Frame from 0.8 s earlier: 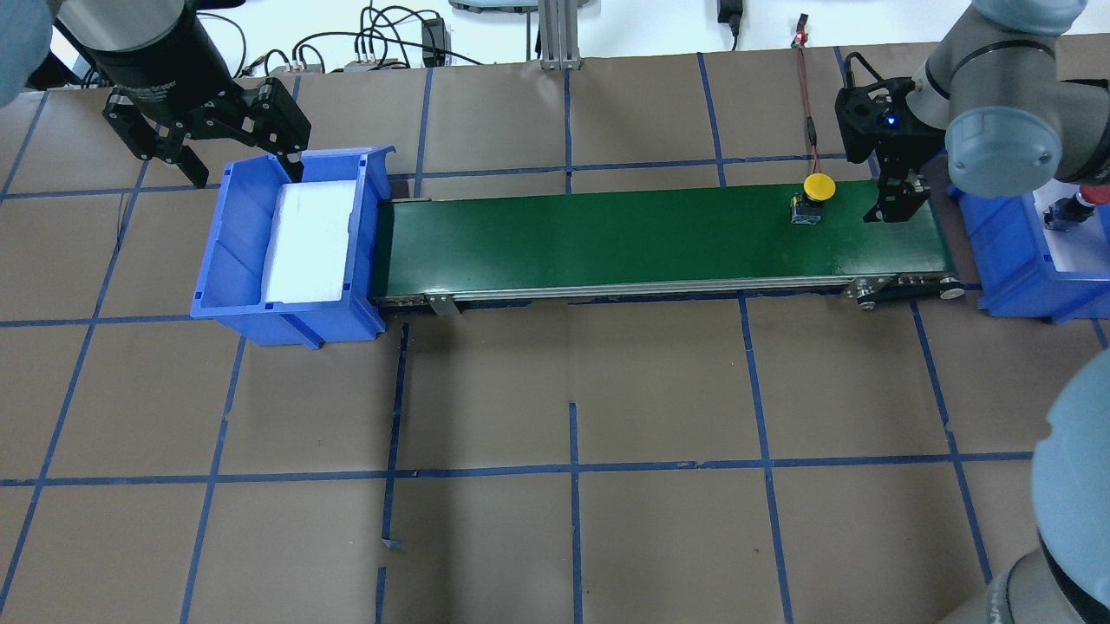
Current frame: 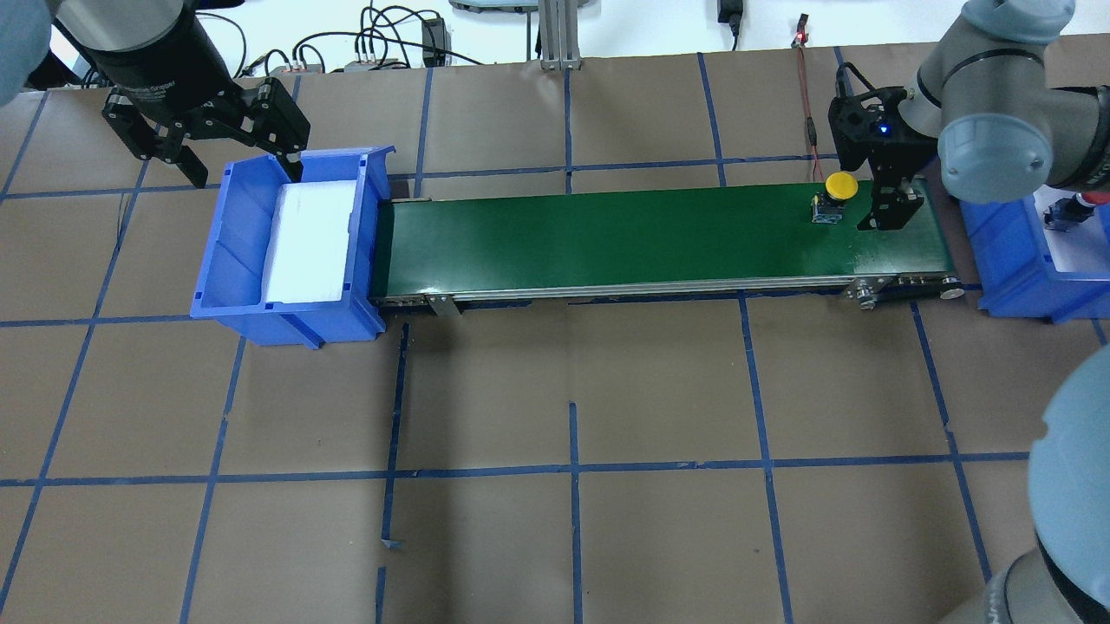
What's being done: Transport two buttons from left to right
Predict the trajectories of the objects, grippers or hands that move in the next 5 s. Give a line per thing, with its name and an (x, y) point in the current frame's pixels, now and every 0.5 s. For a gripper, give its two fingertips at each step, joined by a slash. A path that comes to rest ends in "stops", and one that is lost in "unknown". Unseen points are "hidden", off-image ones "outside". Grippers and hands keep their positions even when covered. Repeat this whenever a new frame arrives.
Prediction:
yellow push button: (834, 198) (842, 198) (866, 183) (892, 166) (1043, 131) (1084, 160) (1059, 186) (1051, 196) (1044, 198) stops
robot's right gripper: (864, 225)/(849, 170) (863, 226)/(848, 171) (862, 222)/(848, 172) (869, 197)/(863, 176) (1047, 147)/(1042, 123) (1092, 172)/(1084, 149) (1052, 205)/(1044, 185) (1045, 213)/(1036, 191) (1068, 220)/(1046, 167) (1078, 189)/(1078, 135) (969, 165)/(1024, 129)

